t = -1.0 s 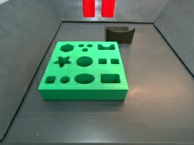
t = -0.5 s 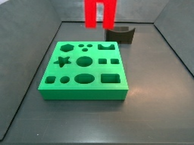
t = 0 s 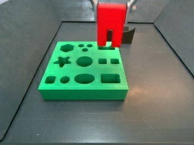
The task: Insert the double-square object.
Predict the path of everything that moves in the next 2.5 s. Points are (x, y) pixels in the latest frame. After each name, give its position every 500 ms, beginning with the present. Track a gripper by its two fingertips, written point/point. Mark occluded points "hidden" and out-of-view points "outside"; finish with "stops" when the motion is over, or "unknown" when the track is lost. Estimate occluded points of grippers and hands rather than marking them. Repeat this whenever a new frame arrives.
red double-square peg: (111, 24) (112, 31) (113, 38) (114, 45) (113, 51) (112, 57)
robot gripper: (96, 21)/(126, 22) (97, 28)/(126, 29) (99, 36)/(127, 37) (100, 43)/(127, 44) (100, 50)/(126, 50) (99, 56)/(125, 57)

